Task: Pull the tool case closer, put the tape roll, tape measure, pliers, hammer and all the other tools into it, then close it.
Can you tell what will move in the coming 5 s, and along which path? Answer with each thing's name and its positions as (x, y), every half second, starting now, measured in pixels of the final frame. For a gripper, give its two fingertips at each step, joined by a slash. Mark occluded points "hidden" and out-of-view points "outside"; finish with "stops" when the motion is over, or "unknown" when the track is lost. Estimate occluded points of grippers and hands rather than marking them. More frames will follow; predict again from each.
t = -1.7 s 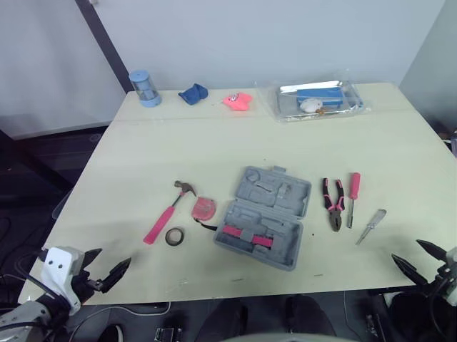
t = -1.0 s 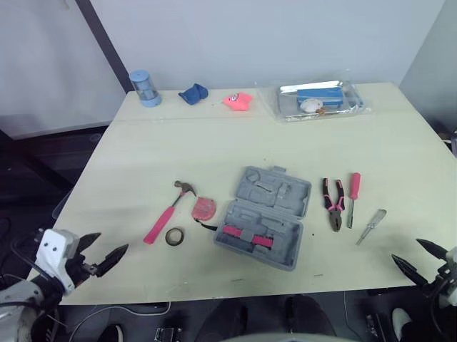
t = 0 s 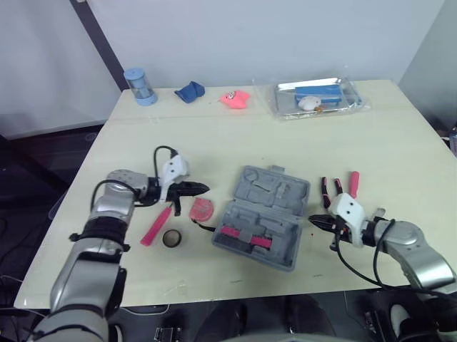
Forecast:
grey tool case: (263, 217) (263, 217) (265, 220) (270, 227) (273, 234) (271, 242) (269, 250) (269, 252) (268, 259) stops
left gripper: (209, 187)/(209, 190) (222, 193)/(222, 195) (232, 201)/(231, 203) (236, 212)/(235, 214) (239, 224)/(238, 226) (235, 234)/(234, 236) (231, 244)/(230, 246) (231, 246)/(229, 248) (228, 254)/(227, 257) (230, 254)/(229, 256) (232, 253)/(231, 255)
right gripper: (308, 217)/(308, 219) (301, 218)/(301, 220) (298, 220)/(299, 222) (303, 224)/(304, 225) (307, 228)/(307, 229) (304, 233)/(305, 235) (302, 238)/(303, 240) (302, 240)/(303, 242) (301, 244)/(301, 247) (304, 249)/(304, 251) (306, 251)/(307, 253)

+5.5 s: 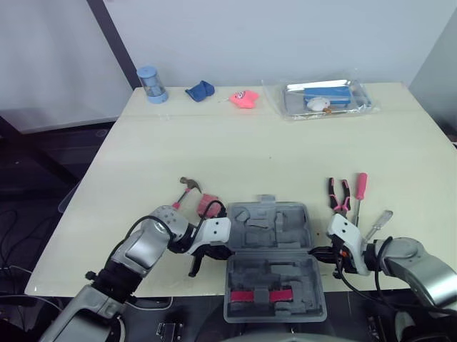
left gripper: (235, 252)/(233, 254) (235, 251)/(234, 253) (236, 251)/(234, 253) (235, 251)/(233, 253) (220, 251)/(219, 253) (174, 237)/(174, 240) (122, 239)/(134, 247) (96, 250)/(121, 268) (145, 235)/(159, 266) (158, 231)/(165, 266) (171, 227)/(171, 266)
right gripper: (308, 252)/(308, 253) (308, 251)/(309, 253) (308, 251)/(309, 253) (313, 250)/(313, 252) (323, 248)/(324, 250) (361, 246)/(362, 248) (415, 247)/(404, 254) (442, 242)/(420, 259) (378, 212)/(370, 243) (353, 211)/(352, 249) (328, 211)/(333, 255)

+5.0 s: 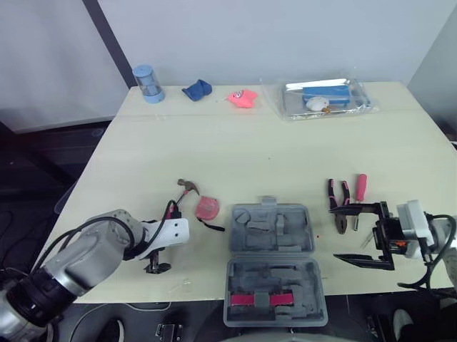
left gripper: (171, 227)/(171, 266) (178, 232)/(177, 254) (192, 228)/(191, 234) (220, 216)/(219, 220) (245, 217)/(243, 222) (247, 217)/(245, 221) (248, 216)/(247, 220) (249, 213)/(248, 219) (250, 209)/(248, 221) (253, 205)/(254, 217) (252, 203)/(253, 216)
right gripper: (328, 211)/(333, 255) (332, 210)/(336, 254) (338, 211)/(340, 254) (353, 213)/(352, 254) (372, 214)/(368, 253) (375, 214)/(369, 251) (376, 214)/(369, 251) (374, 216)/(368, 253) (374, 217)/(367, 254) stops

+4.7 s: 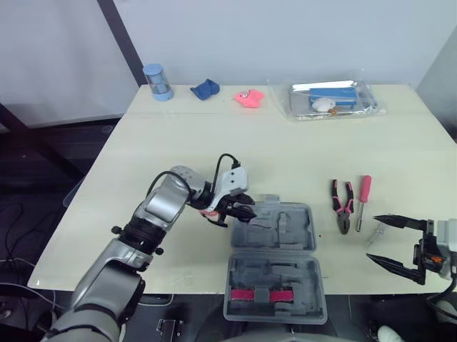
left gripper: (255, 203)/(257, 216) (249, 204)/(250, 216) (248, 206)/(249, 217) (250, 207)/(250, 217) (238, 200)/(238, 209) (174, 201)/(181, 209) (130, 229)/(151, 236) (128, 241)/(157, 249) (173, 230)/(199, 236) (189, 219)/(215, 222) (207, 215)/(218, 217)
right gripper: (373, 217)/(366, 254) (372, 217)/(363, 253) (371, 217)/(362, 253) (372, 217)/(363, 253) (378, 213)/(366, 246) (410, 212)/(387, 230) (435, 226)/(409, 241) (427, 225)/(405, 244) (384, 206)/(372, 238) (371, 203)/(362, 239) (371, 207)/(361, 243)

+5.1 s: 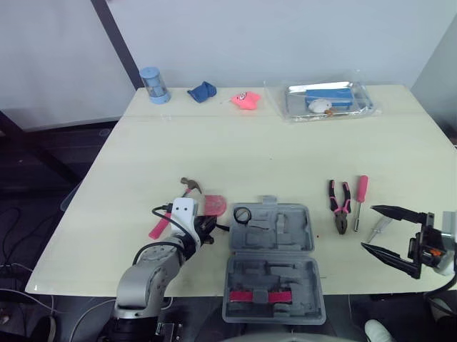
pink tape measure: (215, 206) (209, 217) (198, 239) (196, 246) (198, 244) (196, 246) (195, 247) (194, 248) (193, 247) (193, 245) (194, 249)
left gripper: (213, 216)/(216, 217) (203, 228)/(206, 230) (188, 252)/(191, 254) (188, 260)/(191, 262) (163, 260)/(180, 278) (173, 239)/(176, 271) (198, 226)/(193, 258) (207, 234)/(198, 267) (205, 233)/(195, 266) (204, 234)/(198, 260) (205, 234)/(196, 266)
right gripper: (371, 207)/(361, 243) (364, 214)/(358, 253) (351, 225)/(352, 271) (346, 226)/(349, 274) (343, 226)/(345, 272) (340, 222)/(340, 267) (338, 217)/(337, 262) (336, 217)/(336, 262) stops

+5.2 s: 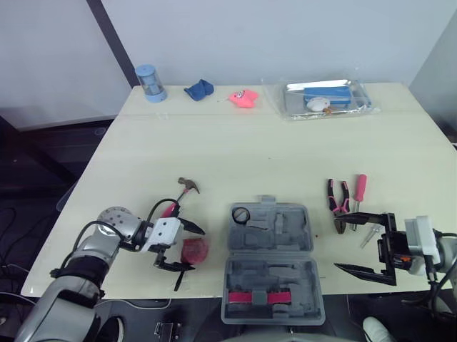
pink tape measure: (194, 251) (196, 248) (197, 249) (197, 250) (197, 251) (197, 251) (199, 249) (217, 236) (236, 222) (258, 209) (296, 198)
left gripper: (205, 234)/(196, 269) (204, 230)/(197, 263) (204, 230)/(199, 262) (204, 236)/(199, 268) (205, 235)/(201, 267) (204, 234)/(200, 266) (206, 234)/(202, 265) (225, 221)/(220, 253) (244, 207)/(238, 240) (265, 194)/(259, 227) (301, 184)/(294, 217)
right gripper: (334, 217)/(333, 264) (334, 218)/(334, 264) (334, 219)/(334, 265) (334, 219)/(334, 265) (334, 219)/(334, 265) (334, 219)/(334, 265) (334, 219)/(333, 264) (329, 210)/(326, 248) (324, 201)/(319, 233) (318, 195)/(310, 218) (303, 204)/(294, 213)

